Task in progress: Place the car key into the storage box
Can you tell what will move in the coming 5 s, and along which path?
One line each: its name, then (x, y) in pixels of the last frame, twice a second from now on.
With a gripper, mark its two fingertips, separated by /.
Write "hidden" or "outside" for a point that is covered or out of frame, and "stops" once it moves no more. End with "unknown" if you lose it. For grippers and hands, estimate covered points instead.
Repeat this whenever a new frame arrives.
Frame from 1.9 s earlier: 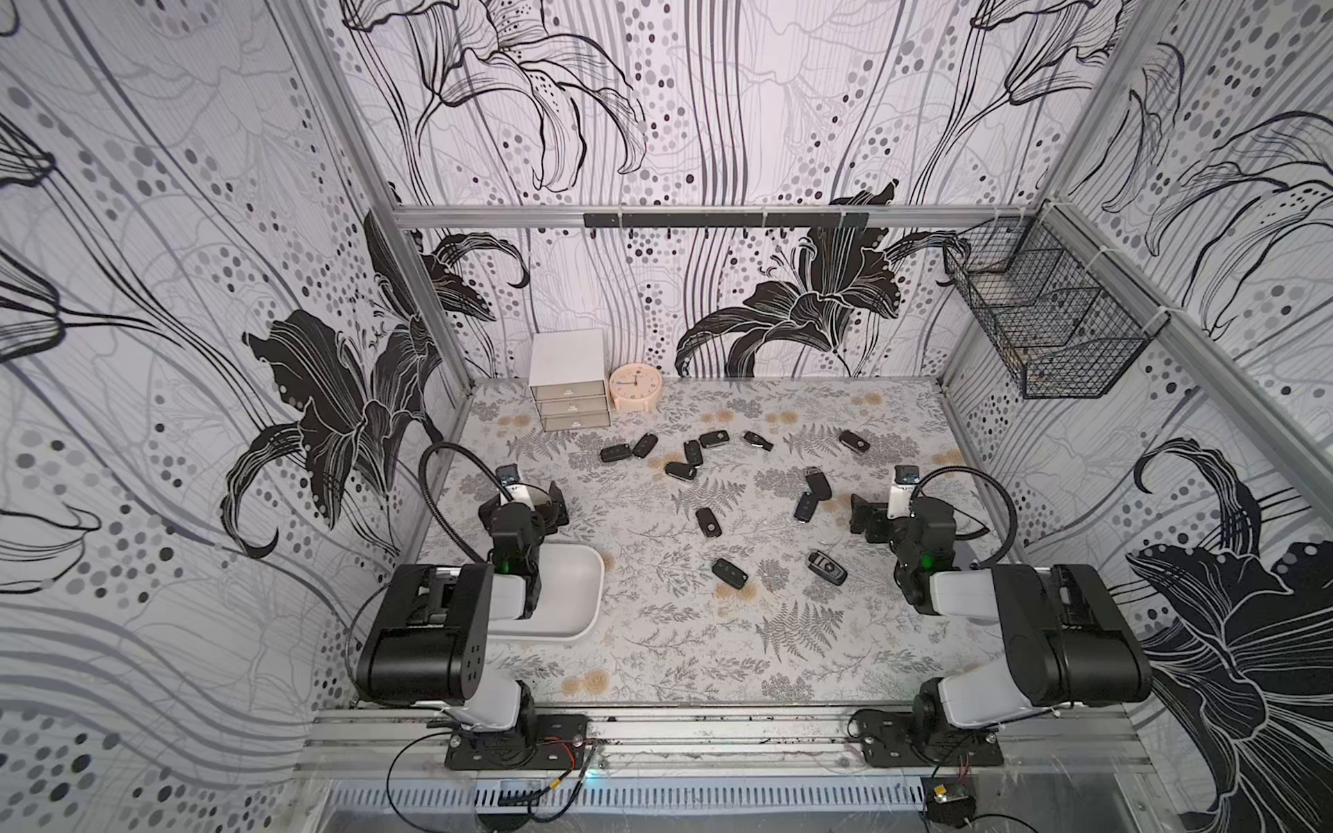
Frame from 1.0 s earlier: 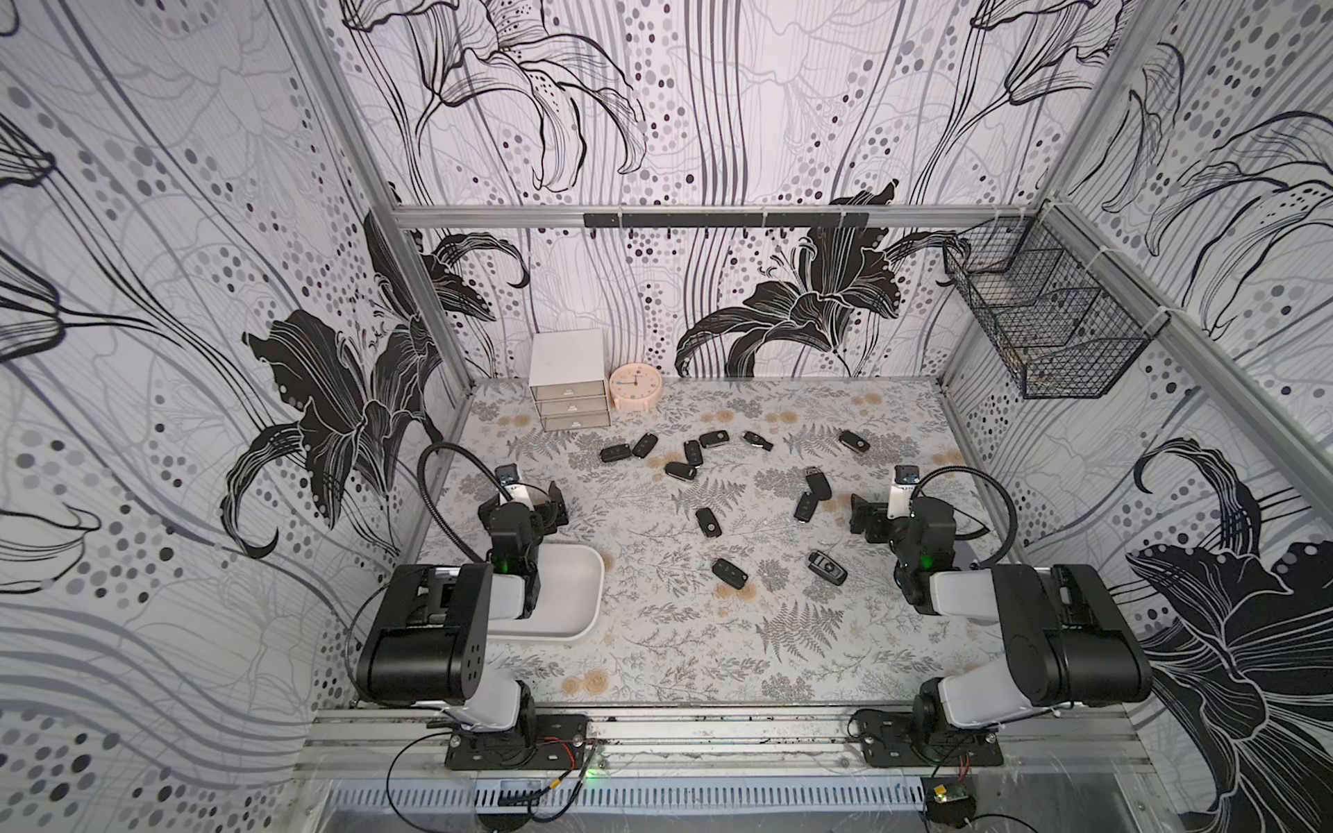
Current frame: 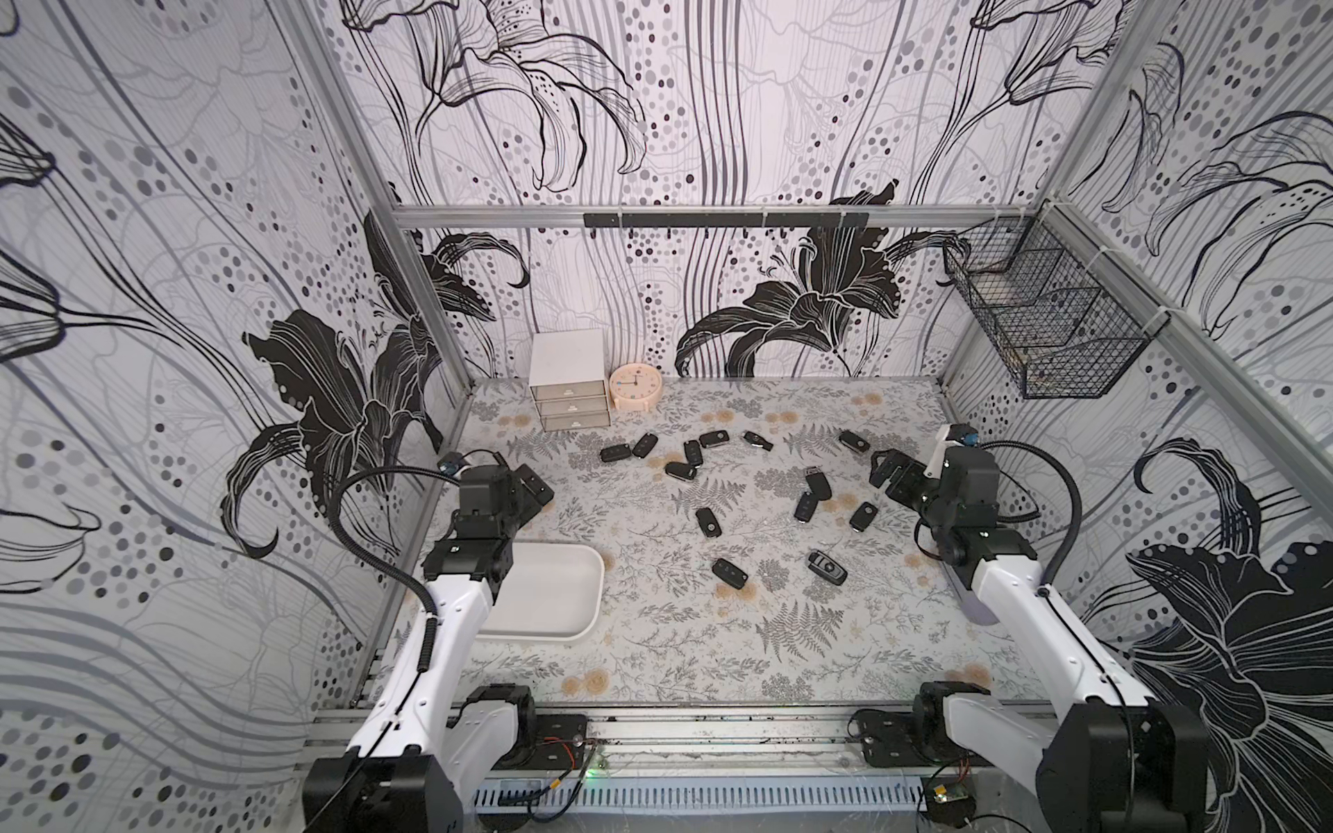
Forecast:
white storage box: (539, 589) (539, 589) (588, 564) (637, 539) (679, 518) (700, 512) (698, 512) (700, 514) (698, 521) (696, 528) (688, 530)
black car key: (708, 521) (708, 521) (714, 521) (720, 522) (748, 515) (769, 512) hidden hidden hidden hidden hidden
black car key: (729, 573) (729, 573) (729, 573) (729, 573) (741, 575) (750, 577) (750, 577) (754, 579) (759, 590) (763, 602) (764, 604)
left gripper: (489, 481)/(544, 483) (596, 527)/(614, 556) (644, 522)/(663, 544) (693, 516)/(712, 532) (735, 514)/(752, 523) (744, 477)/(766, 500) (646, 444)/(677, 466) (642, 448)/(664, 477) stops
right gripper: (871, 479)/(889, 452) (810, 487)/(829, 458) (812, 493)/(829, 462) (814, 498)/(829, 467) (819, 510)/(831, 475) (825, 527)/(833, 491) (748, 527)/(756, 498) (750, 533)/(760, 519) (748, 526)/(760, 517) (746, 520)/(760, 515) (738, 521)/(751, 509)

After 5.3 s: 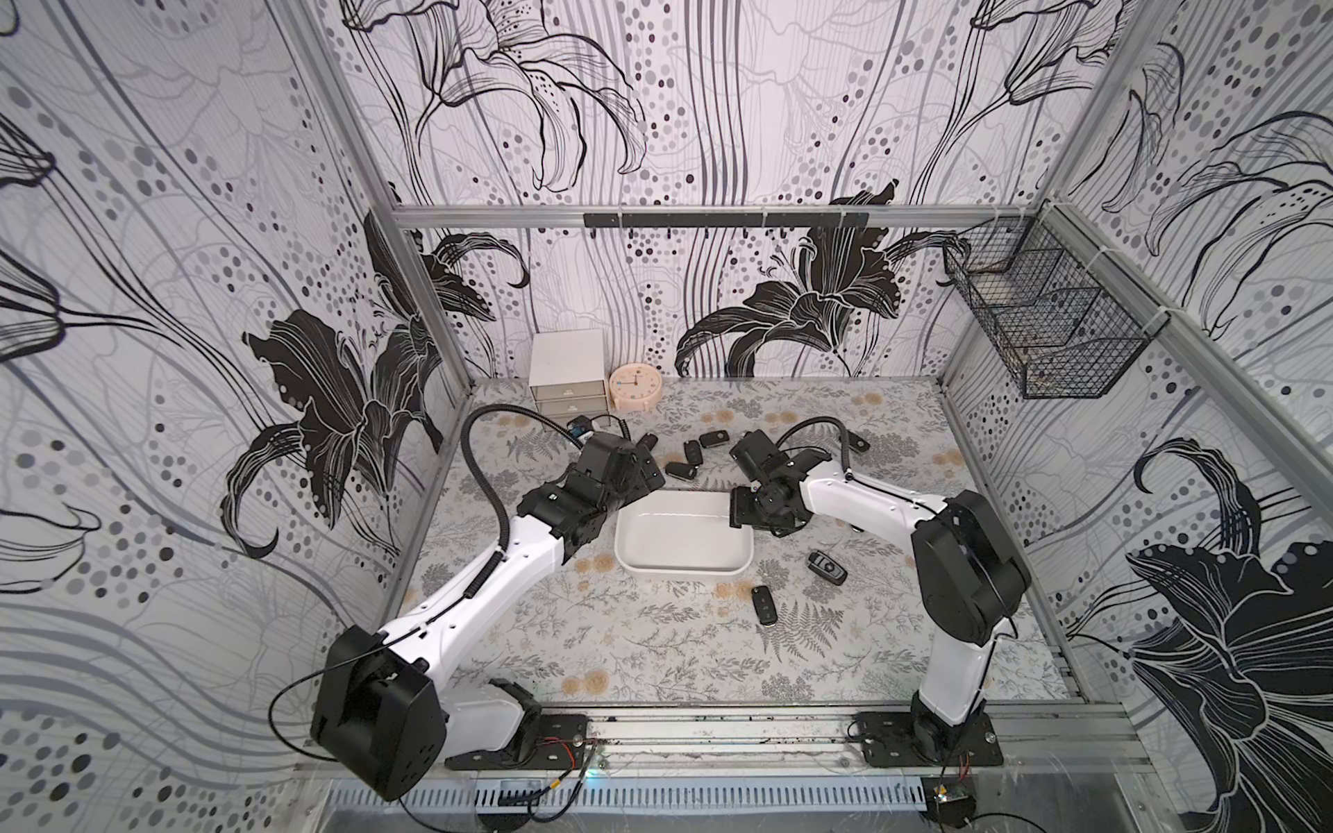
black car key: hidden hidden (775, 502) (775, 502) (775, 502) (775, 502) (775, 502) (759, 507) (737, 515) (728, 522) (725, 527)
left gripper: (639, 454)/(660, 485) (675, 456)/(691, 493) (679, 458)/(695, 496) (676, 458)/(692, 496) (674, 458)/(691, 496) (672, 459)/(689, 497) (669, 462)/(688, 499) (660, 468)/(679, 506) (649, 475)/(667, 514) stops
right gripper: (733, 523)/(746, 506) (760, 529)/(763, 494) (767, 516)/(774, 484) (751, 507)/(776, 501) (749, 499)/(787, 512) (756, 499)/(788, 508) (763, 501)/(784, 506) (748, 508)/(768, 511) (726, 516)/(747, 517) (717, 524)/(738, 524) (712, 526)/(735, 527)

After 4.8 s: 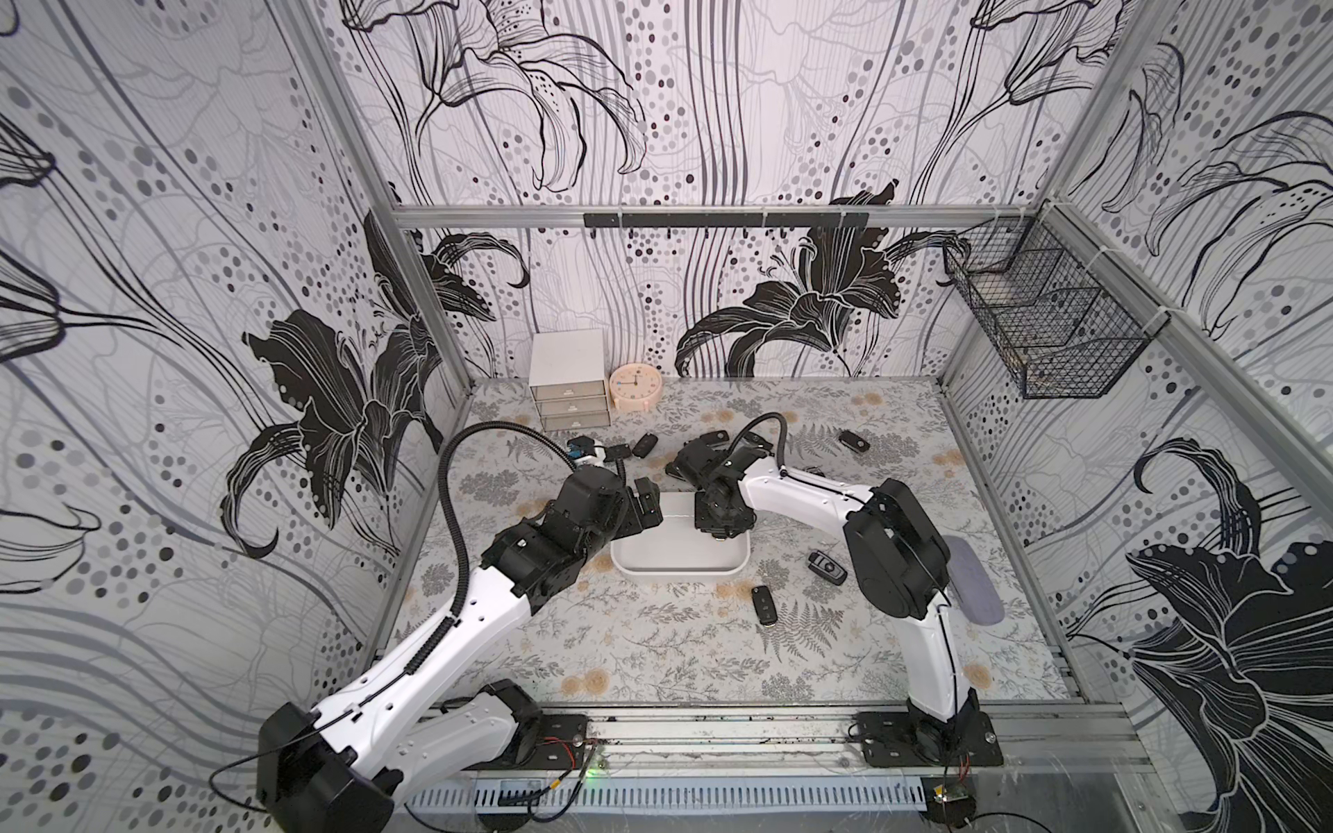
left gripper: (644, 481)/(660, 521) (641, 479)/(657, 518) (638, 477)/(655, 515) (617, 452)/(634, 484) (609, 419)/(629, 442) (617, 414)/(636, 433) (616, 424)/(633, 442) (613, 436)/(628, 453) (610, 448)/(623, 464) stops
right gripper: (714, 529)/(735, 529) (707, 520)/(735, 522) (699, 512)/(735, 516) (698, 505)/(715, 479) (701, 501)/(709, 466) stops

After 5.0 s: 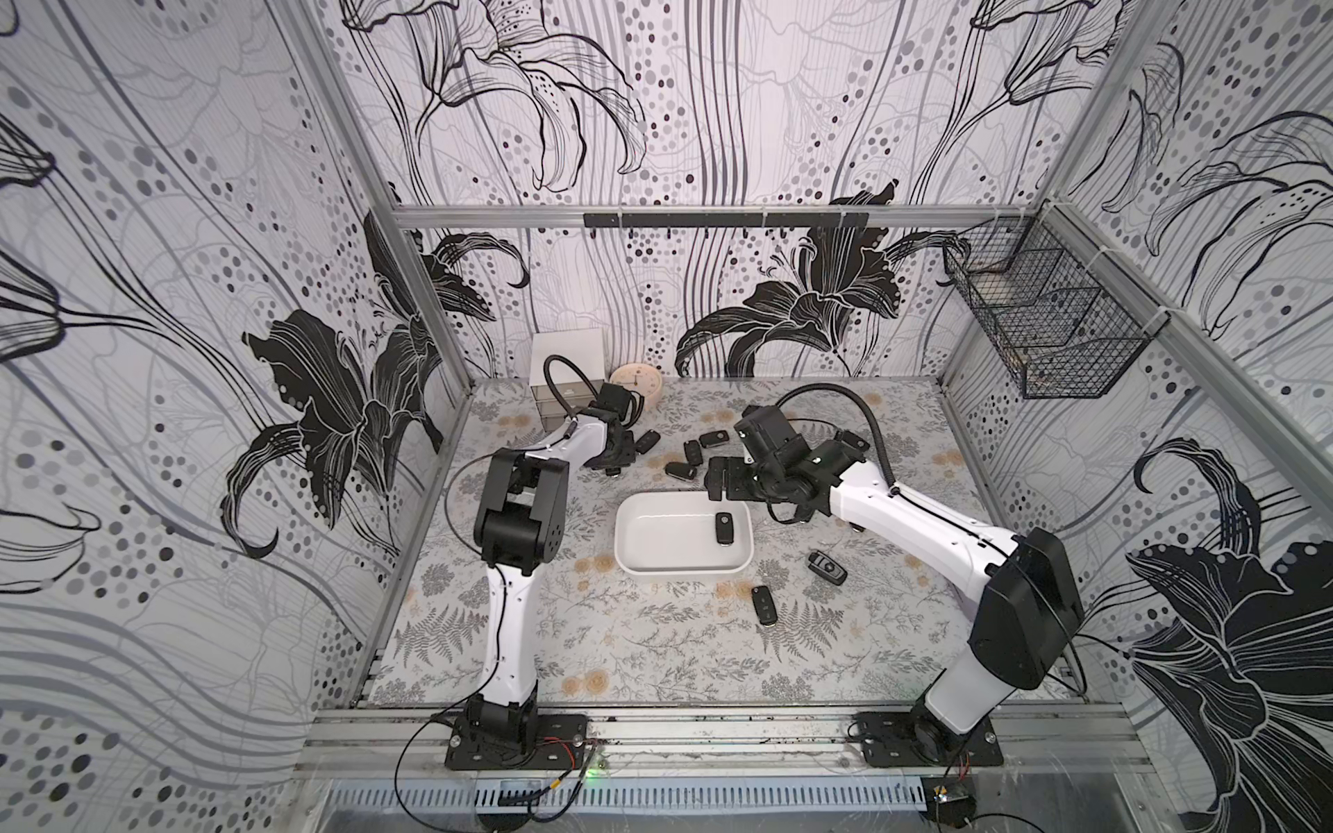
black car key: (614, 456) (619, 458) (675, 508) (696, 520) stops
left gripper: (610, 452)/(621, 466) (612, 454)/(625, 466) (666, 508)/(685, 508) (687, 522)/(704, 519) (695, 527)/(713, 523) (693, 527)/(715, 522) (691, 521)/(720, 516) (700, 493)/(729, 496) (694, 471)/(717, 494) (688, 461)/(706, 495) (685, 458)/(702, 494)
right gripper: (706, 496)/(712, 460) (708, 506)/(714, 471) (729, 523)/(735, 487) (748, 530)/(753, 493) (754, 531)/(759, 494) (756, 534)/(761, 496) (761, 533)/(766, 496) (776, 521)/(784, 487) (783, 506)/(811, 506) (785, 502)/(821, 516) (791, 506)/(819, 514)

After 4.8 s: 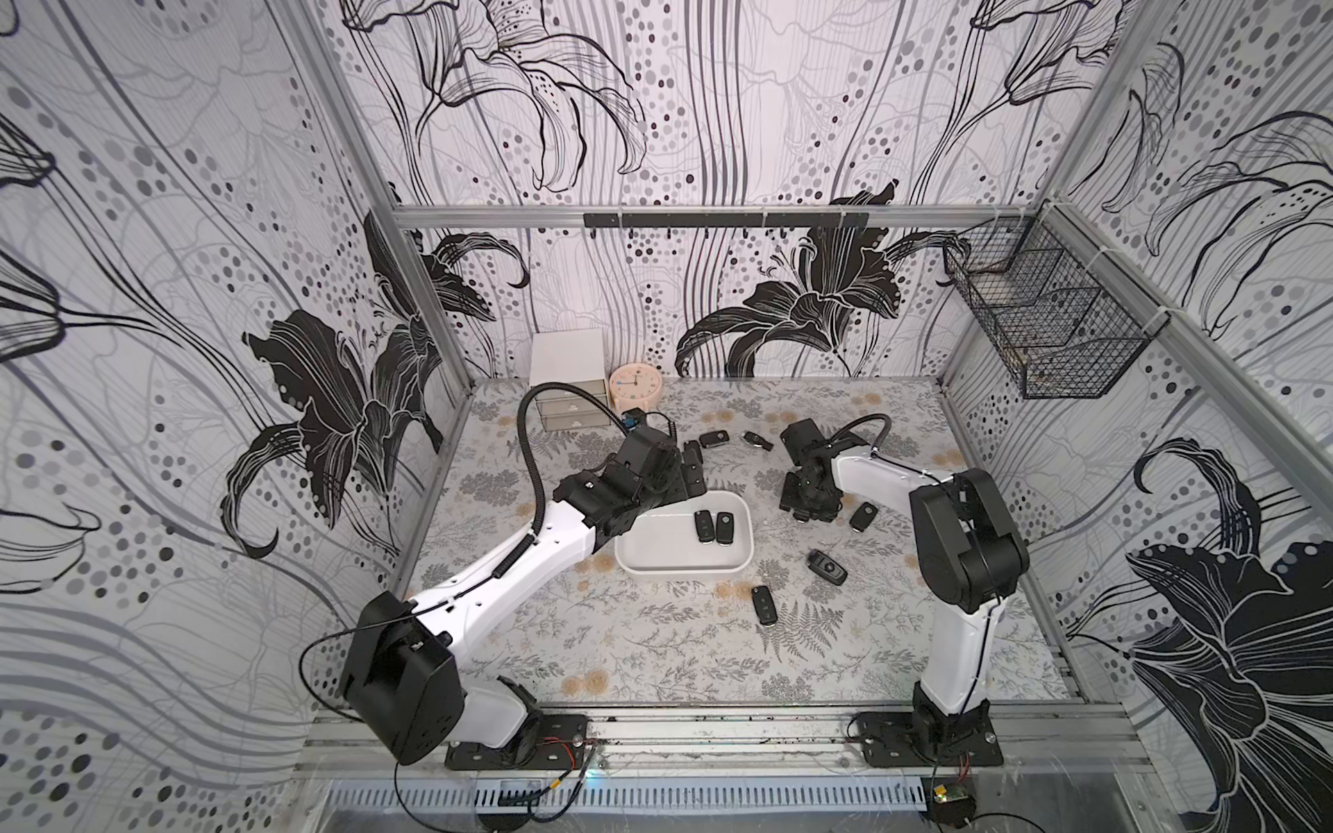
black car key: (806, 506) (806, 506) (760, 513) (713, 519) (687, 523) stops
left gripper: (685, 458)/(702, 494) (685, 458)/(702, 494) (668, 465)/(685, 501) (651, 471)/(668, 509) (629, 475)/(646, 514) (623, 477)/(639, 516) (623, 477)/(639, 516) (627, 476)/(644, 515) (654, 473)/(669, 510) (679, 470)/(691, 506) (685, 469)/(696, 504)
right gripper: (787, 506)/(821, 514) (796, 506)/(816, 512) (749, 513)/(770, 518) (703, 519)/(724, 524) (677, 523)/(698, 525) (675, 533)/(696, 535) (670, 531)/(699, 532) (672, 528)/(706, 530) (705, 532)/(725, 528) (737, 574)/(740, 541) (749, 600)/(766, 586)

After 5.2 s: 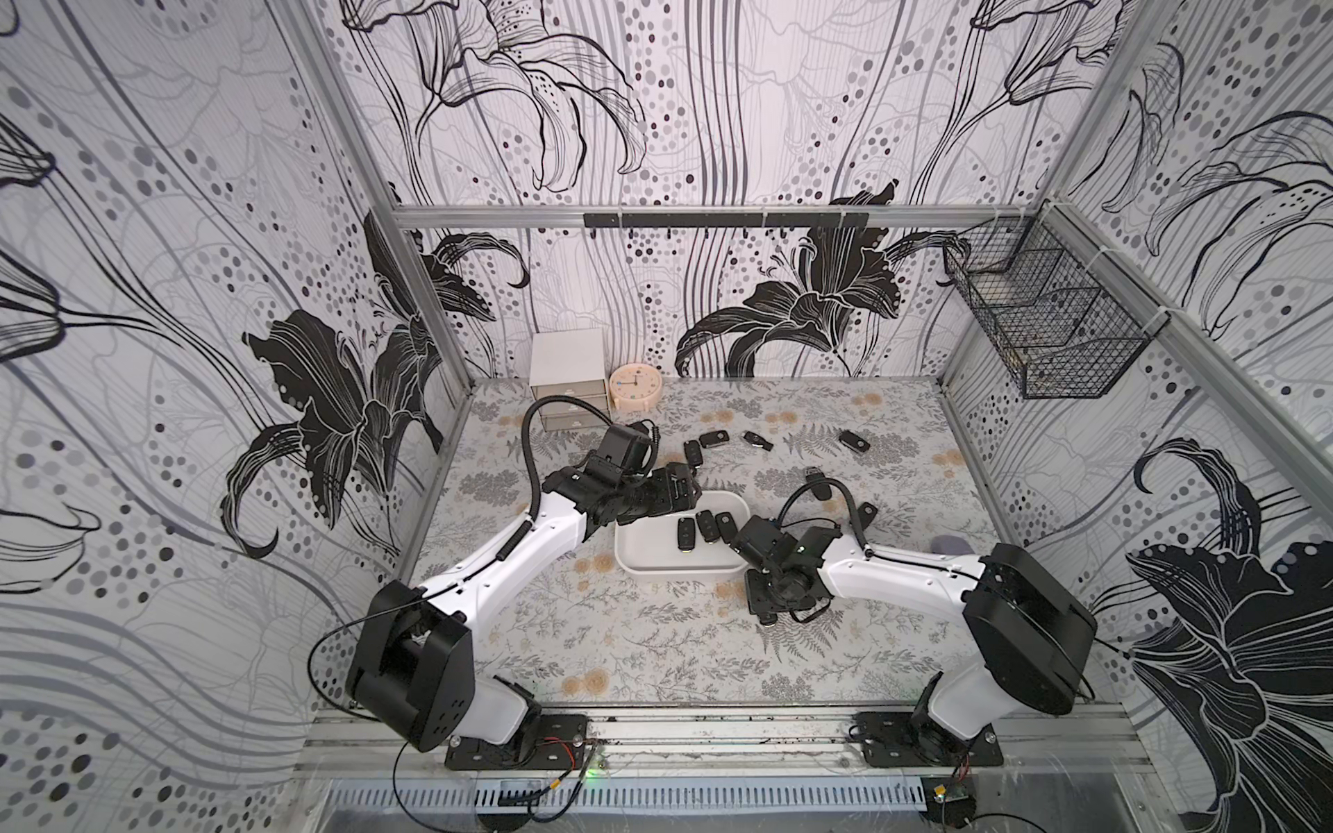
black car key: (764, 604) (764, 604) (735, 570) (705, 537) (678, 516) (673, 524) stops
left gripper: (685, 469)/(696, 504) (685, 469)/(696, 504) (662, 467)/(675, 503) (639, 465)/(654, 502) (619, 467)/(636, 505) (611, 471)/(629, 510) (606, 473)/(624, 513) (606, 474)/(623, 516) (612, 473)/(631, 510) (652, 461)/(666, 498) (685, 448)/(696, 483)
right gripper: (752, 606)/(779, 604) (754, 608)/(775, 604) (724, 574)/(745, 571) (695, 539)/(716, 538) (668, 518)/(688, 518) (663, 526)/(684, 526) (660, 531)/(682, 531) (659, 529)/(686, 531) (656, 523)/(689, 523) (711, 509)/(734, 495) (756, 500)/(766, 466)

